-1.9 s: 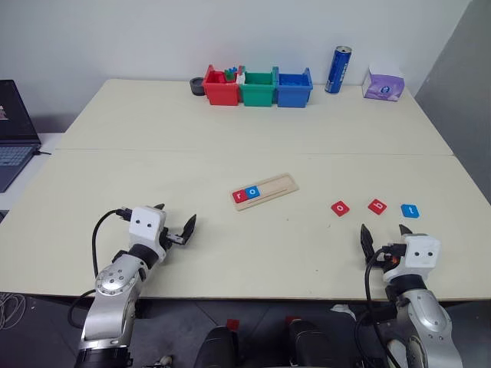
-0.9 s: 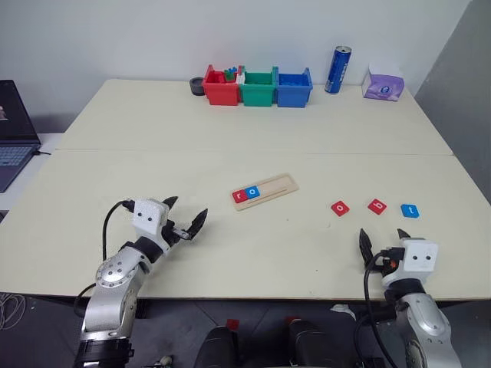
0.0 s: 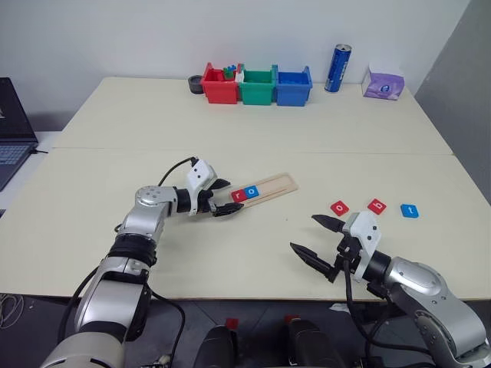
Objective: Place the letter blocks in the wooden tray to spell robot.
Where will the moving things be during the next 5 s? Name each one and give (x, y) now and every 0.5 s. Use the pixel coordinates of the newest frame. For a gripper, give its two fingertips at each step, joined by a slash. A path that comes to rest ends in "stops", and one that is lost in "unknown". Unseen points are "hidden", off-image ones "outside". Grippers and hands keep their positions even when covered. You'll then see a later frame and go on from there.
wooden tray: (265, 192) (265, 192) (265, 192) (265, 191) (273, 206) (281, 225) (289, 240) (291, 241) stops
red letter r block: (240, 196) (240, 196) (240, 196) (241, 195) (246, 207) (253, 223) (259, 235) stops
blue letter o block: (252, 192) (252, 192) (252, 192) (253, 191) (259, 205) (266, 222) (273, 235) (274, 237) stops
left gripper: (231, 183)/(244, 205) (235, 183)/(247, 207) (238, 186)/(249, 209) (239, 187)/(249, 207) (246, 199)/(252, 221) (254, 213)/(257, 238) (261, 225)/(262, 252) (254, 216)/(256, 245) (247, 207)/(251, 238) (243, 211)/(247, 245) (239, 218)/(241, 254)
right gripper: (290, 243)/(311, 216) (286, 243)/(308, 216) (283, 245)/(304, 216) (282, 245)/(304, 216) (297, 252)/(318, 223) (316, 261)/(336, 231) (331, 268)/(351, 237) (344, 246)/(366, 221) (357, 225)/(381, 205) (367, 212)/(389, 196) (363, 219)/(383, 206)

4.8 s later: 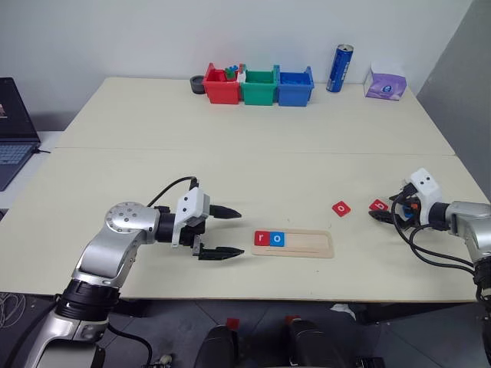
red letter b block: (377, 206) (365, 225) (353, 241) (357, 242) (358, 243) (358, 242) (349, 241) (327, 238) (310, 238) (295, 238) (292, 239)
left gripper: (242, 215)/(245, 251) (235, 222)/(237, 259) (228, 228)/(229, 265) (231, 228)/(231, 265) (233, 229)/(233, 266) (233, 230)/(233, 266) (232, 229)/(232, 266) (230, 227)/(231, 264) (229, 225)/(231, 262) stops
right gripper: (368, 212)/(388, 198) (356, 229)/(375, 218) (345, 245)/(363, 236) (344, 237)/(367, 223) (346, 239)/(367, 217) (352, 252)/(360, 227) (344, 251)/(347, 232) (326, 247)/(328, 230) (309, 246)/(310, 230) (294, 246)/(295, 229) (293, 246)/(294, 222)

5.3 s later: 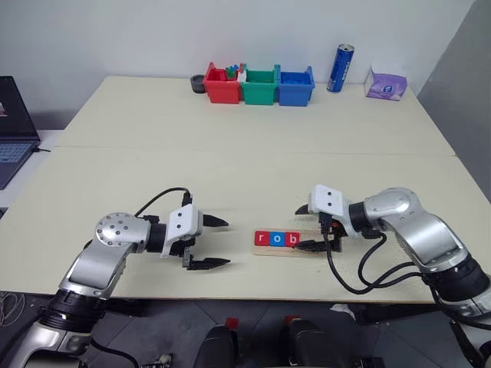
red letter o block: hidden hidden (340, 208) (346, 209) (356, 216) (357, 240) (359, 247) (359, 247) (358, 246) (318, 235) (309, 238)
left gripper: (229, 224)/(231, 261) (229, 224)/(231, 261) (232, 221)/(233, 257) (234, 221)/(236, 257) (236, 222)/(237, 258) (238, 222)/(238, 258) (239, 220)/(239, 257) (240, 221)/(241, 257) (238, 223)/(239, 259) stops
right gripper: (294, 245)/(295, 213) (314, 228)/(314, 226) (323, 214)/(343, 201) (336, 214)/(354, 202) (347, 218)/(364, 208) (342, 231)/(367, 225) (351, 228)/(377, 212) (350, 259)/(357, 228) (351, 254)/(353, 238) (311, 243)/(312, 226) (302, 245)/(305, 229)

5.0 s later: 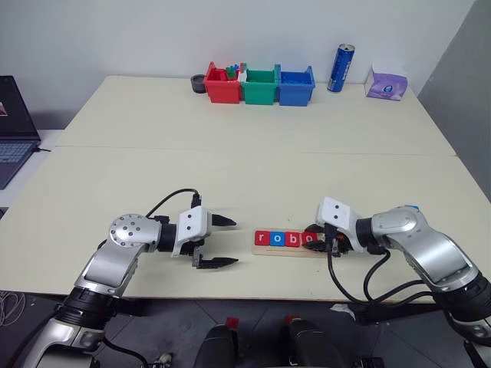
blue letter t block: (410, 211) (410, 211) (410, 211) hidden (404, 215) (390, 227) (377, 238) (367, 245) stops
right gripper: (302, 245)/(305, 229) (300, 245)/(302, 229) (301, 245)/(305, 222) (333, 229)/(348, 206) (376, 216)/(400, 208) (370, 228)/(392, 220) (364, 241)/(383, 233) (356, 241)/(377, 233) (354, 232)/(382, 215) (360, 258)/(371, 228) (360, 252)/(363, 235)

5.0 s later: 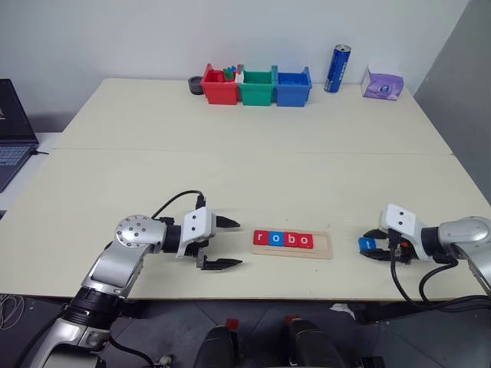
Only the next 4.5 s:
blue letter t block: (367, 245) (338, 240) (323, 240) stops
right gripper: (360, 252)/(363, 235) (331, 248)/(334, 231) (316, 248)/(318, 231) (315, 248)/(316, 232) (314, 248)/(315, 232) (318, 250)/(319, 232) (318, 246)/(320, 226) (322, 241)/(324, 212) (335, 239)/(336, 237) (327, 241)/(328, 239)

